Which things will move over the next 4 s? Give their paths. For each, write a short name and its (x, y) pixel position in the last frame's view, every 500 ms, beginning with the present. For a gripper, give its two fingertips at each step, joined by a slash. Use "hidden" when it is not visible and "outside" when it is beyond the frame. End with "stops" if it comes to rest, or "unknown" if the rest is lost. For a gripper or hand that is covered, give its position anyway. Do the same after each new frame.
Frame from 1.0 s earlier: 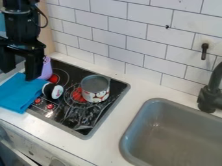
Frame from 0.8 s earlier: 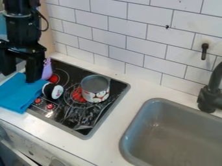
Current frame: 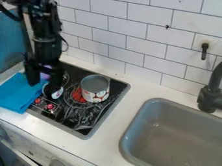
black and white toy sushi roll: (53, 91) (53, 91) (53, 90) (52, 88) (52, 88) (62, 100) (87, 122) (93, 127) (99, 132)
black robot gripper: (33, 85)/(55, 90) (39, 89)/(58, 97) (41, 93)/(59, 102) (44, 92)/(58, 99) (45, 93)/(57, 99) (55, 105)/(67, 111) (80, 125)/(91, 135) (84, 129)/(98, 142) (88, 134)/(104, 150)

